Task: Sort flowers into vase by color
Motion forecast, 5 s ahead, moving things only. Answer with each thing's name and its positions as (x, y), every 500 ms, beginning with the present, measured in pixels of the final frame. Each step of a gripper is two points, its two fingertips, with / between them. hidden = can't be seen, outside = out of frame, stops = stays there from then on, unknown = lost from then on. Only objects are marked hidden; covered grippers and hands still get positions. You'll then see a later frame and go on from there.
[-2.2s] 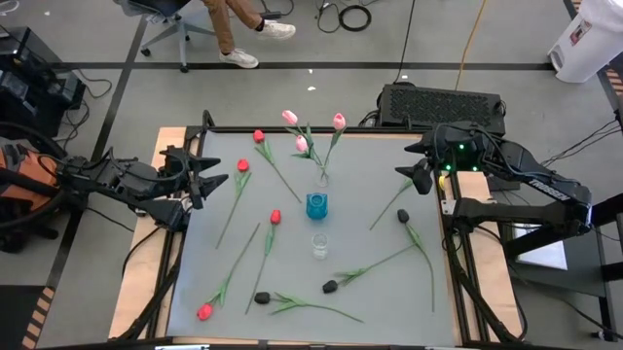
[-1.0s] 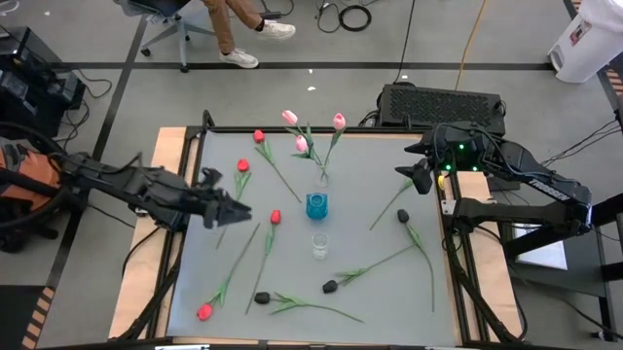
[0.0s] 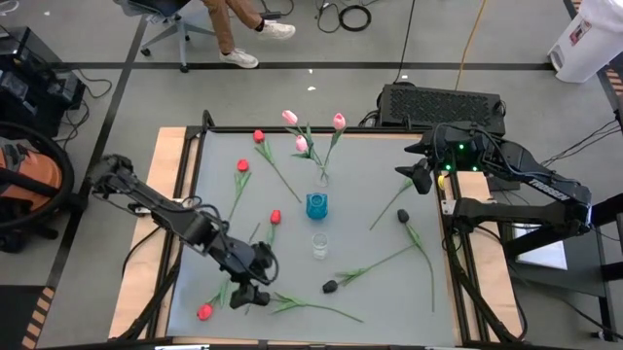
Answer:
robot's left gripper: (268, 286)/(266, 306) (271, 291)/(269, 312) (276, 283)/(276, 305) (283, 291)/(284, 312) (284, 292)/(285, 313) (284, 289)/(286, 310) (281, 293)/(282, 315) (281, 289)/(282, 311) (281, 293)/(282, 306) (281, 299)/(281, 304) (280, 303)/(280, 304)

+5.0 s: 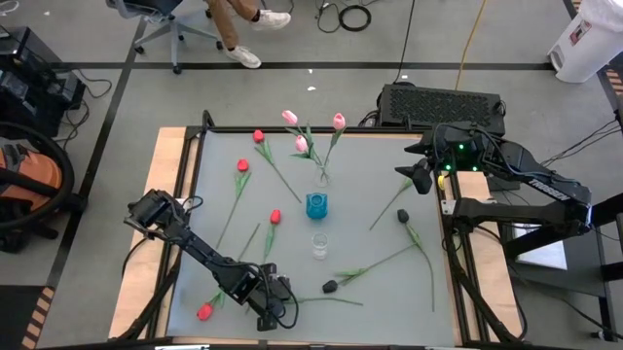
black tulip with green stem: (306, 300) (302, 299) (299, 297) (297, 280) (297, 244) (297, 216) (298, 217) (301, 219) (304, 224) (313, 219) (323, 217)
robot's left gripper: (280, 303)/(280, 304) (277, 301)/(277, 302) (274, 296)/(274, 296) (268, 275)/(268, 276) (264, 241)/(264, 242) (268, 219)/(268, 219) (269, 219)/(269, 220) (269, 220)/(269, 220) (273, 225)/(273, 226) (279, 219)/(279, 220) (294, 219)/(294, 220)
robot's right gripper: (395, 169)/(404, 151) (395, 169)/(404, 151) (395, 169)/(403, 151) (395, 169)/(403, 151) (395, 169)/(403, 151) (394, 170)/(402, 153) (394, 185)/(397, 171) (389, 189)/(385, 178) (371, 191)/(368, 174) (352, 204)/(350, 184) (341, 211)/(340, 190)

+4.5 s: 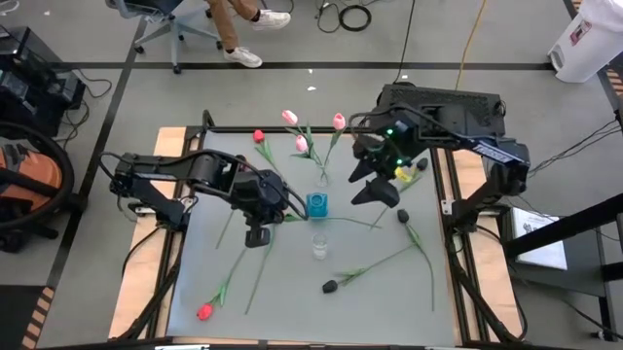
black tulip with green stem: (313, 219) (323, 217) (331, 215) stops
robot's left gripper: (279, 219)/(279, 220) (294, 219)/(294, 220) (303, 213)/(303, 214) (304, 214)/(304, 215) (304, 214)/(304, 215) (303, 214)/(303, 215) (301, 216)/(301, 217) stops
robot's right gripper: (352, 204)/(350, 184) (341, 211)/(340, 190) (339, 211)/(340, 191) (330, 207)/(332, 188) (329, 208)/(330, 188) (324, 226)/(324, 206) (325, 226)/(325, 206) (325, 226)/(325, 206) (325, 225)/(325, 207) (325, 218)/(325, 213) (327, 219)/(327, 219)

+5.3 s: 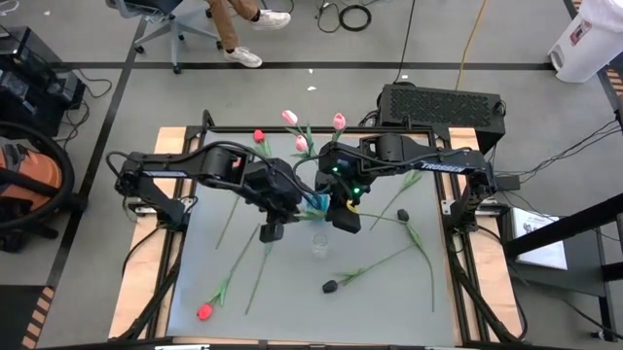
black tulip with green stem: (332, 216) (335, 215) (378, 159) (413, 114) (410, 115) (387, 136) (358, 162) (342, 171) (329, 171) (316, 170) (307, 170)
robot's left gripper: (297, 213)/(296, 220) (284, 195)/(284, 203) (272, 178)/(273, 187) (264, 176)/(265, 185) (263, 172)/(265, 181) (263, 170)/(265, 179) (264, 166)/(266, 175) stops
robot's right gripper: (327, 219)/(327, 219) (334, 218)/(334, 218) (352, 168)/(352, 168) (418, 107)/(418, 107) (401, 115)/(401, 115) (380, 142)/(380, 142) (351, 165)/(351, 165) (336, 165)/(336, 164) (328, 168)/(328, 168) (313, 166)/(313, 166) (304, 163)/(304, 163)

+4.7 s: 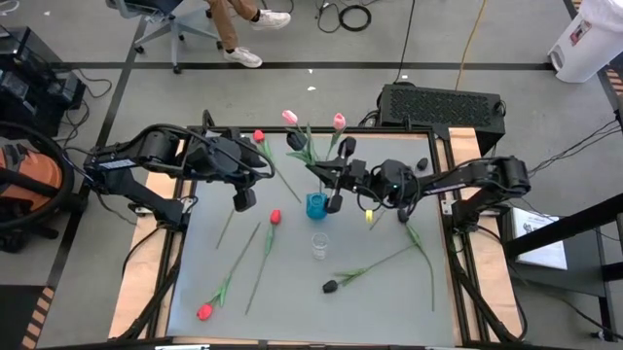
black tulip with green stem: (311, 168) (304, 171) (299, 174) (297, 175) (296, 176) (296, 176) (297, 180) (301, 195) (305, 209) stops
robot's right gripper: (306, 163)/(307, 163) (301, 165)/(301, 165) (297, 170)/(297, 170) (295, 173)/(295, 173) (295, 175)/(295, 175) (295, 175)/(295, 175) (294, 177)/(295, 173) (293, 182)/(296, 173) (293, 184)/(296, 170) (296, 185)/(299, 171) (310, 183)/(312, 169)

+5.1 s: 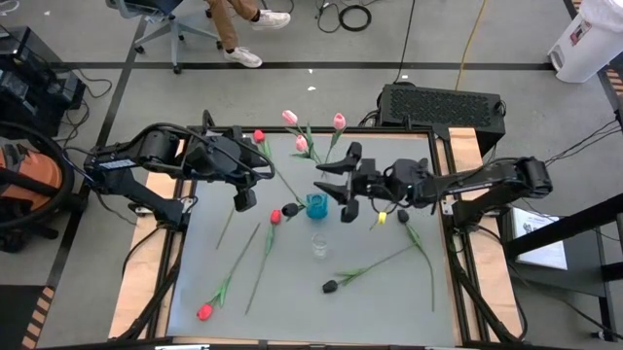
robot's right gripper: (315, 181)/(317, 166) (345, 168)/(345, 156) (374, 160)/(371, 149) (388, 176)/(388, 169) (396, 205)/(398, 202) (402, 221)/(408, 218) (406, 233)/(415, 227) (410, 240)/(419, 233) (412, 235)/(421, 228) (411, 239)/(420, 232) (411, 244)/(420, 237)

